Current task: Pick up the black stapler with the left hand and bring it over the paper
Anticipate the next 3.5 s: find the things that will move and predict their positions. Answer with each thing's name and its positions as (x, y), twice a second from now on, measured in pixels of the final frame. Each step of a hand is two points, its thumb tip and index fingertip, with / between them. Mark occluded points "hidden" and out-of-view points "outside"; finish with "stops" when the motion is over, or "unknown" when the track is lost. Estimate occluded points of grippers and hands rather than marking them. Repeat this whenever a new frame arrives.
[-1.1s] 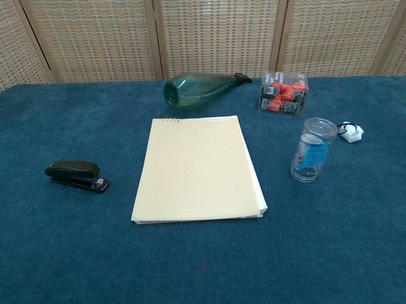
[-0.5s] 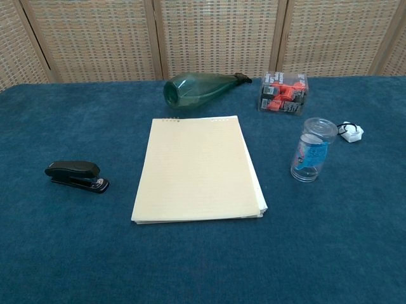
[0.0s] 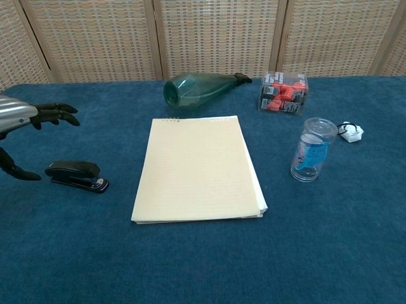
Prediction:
black stapler: (77, 176) (77, 176) (77, 176) (78, 175) (76, 161) (100, 135) (168, 138) (181, 163)
left robot hand: (40, 178)/(79, 124) (66, 187)/(91, 155) (78, 192)/(95, 167) (82, 189)/(95, 169) (83, 178)/(92, 157) (107, 151)/(114, 130) (174, 154)/(183, 131) (185, 181)/(203, 157)

